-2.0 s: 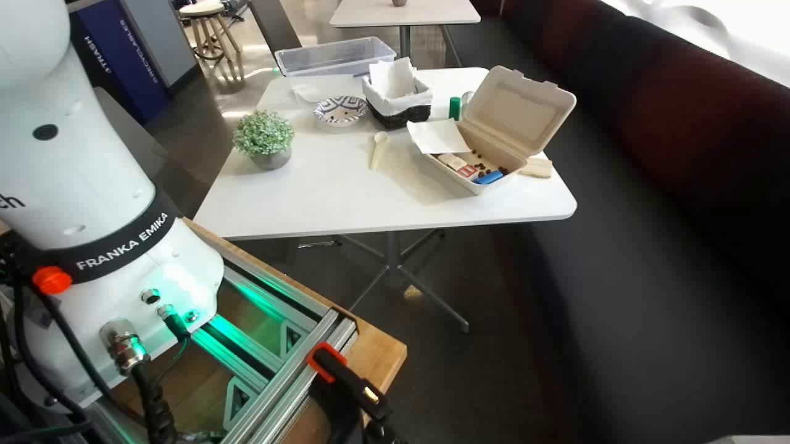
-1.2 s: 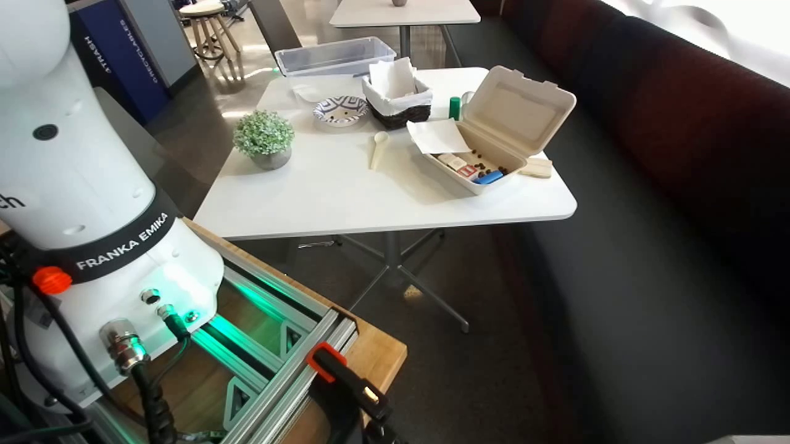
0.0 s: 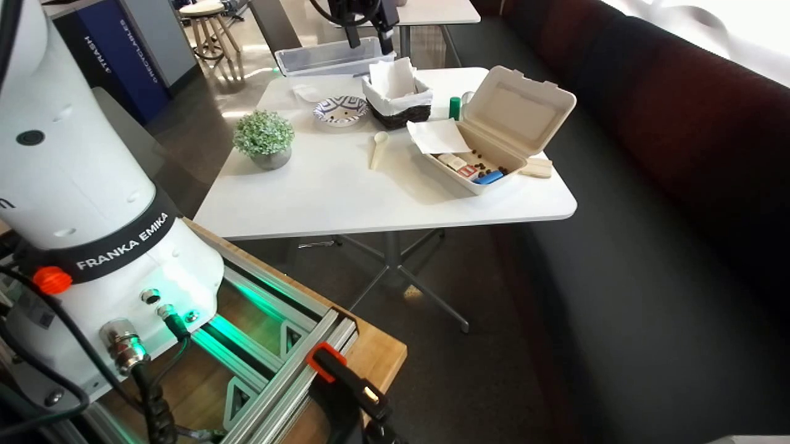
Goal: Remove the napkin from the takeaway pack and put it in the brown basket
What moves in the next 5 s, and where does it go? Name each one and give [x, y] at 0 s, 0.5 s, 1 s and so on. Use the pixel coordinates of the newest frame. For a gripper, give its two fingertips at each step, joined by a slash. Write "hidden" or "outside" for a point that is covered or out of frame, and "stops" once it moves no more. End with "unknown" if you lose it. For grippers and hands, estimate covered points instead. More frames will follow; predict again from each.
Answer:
white paper napkin: [437, 137] [437, 137] [437, 137] [437, 137] [437, 137] [437, 137] [437, 137] [438, 136] [440, 129] [444, 118] [439, 118]
gripper: [388, 52]/[357, 47] [400, 81]/[373, 80] [414, 94]/[389, 94] [416, 95]/[391, 95] [417, 103]/[393, 103] [429, 115]/[406, 115] [433, 120]/[412, 120] [433, 128]/[417, 128] [430, 127]/[428, 127] [436, 111]/[436, 111] [434, 110]/[434, 110]

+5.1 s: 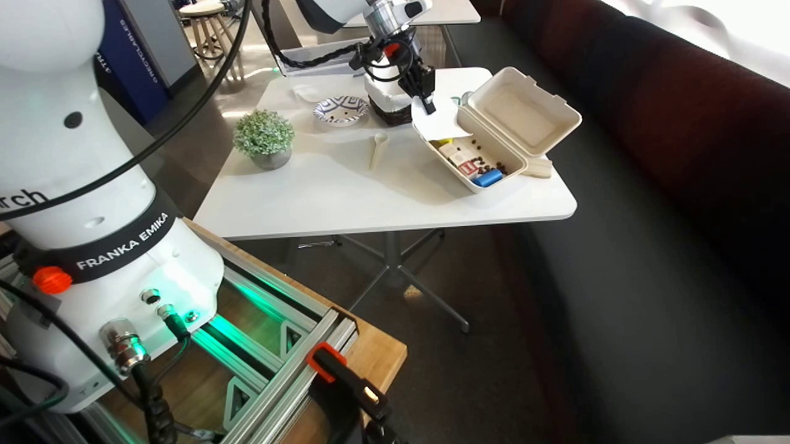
white paper napkin: [438, 118] [425, 128] [425, 109] [424, 88] [410, 62] [400, 62] [397, 71] [397, 74] [398, 70] [400, 73] [401, 78]
gripper: [432, 111]/[432, 111] [421, 119]/[419, 119] [419, 119]/[418, 119] [422, 73]/[422, 73] [405, 48]/[405, 48] [399, 47]/[399, 47] [395, 64]/[395, 64] [398, 70]/[392, 70] [404, 53]/[383, 52] [401, 43]/[372, 41] [380, 60]/[346, 57]

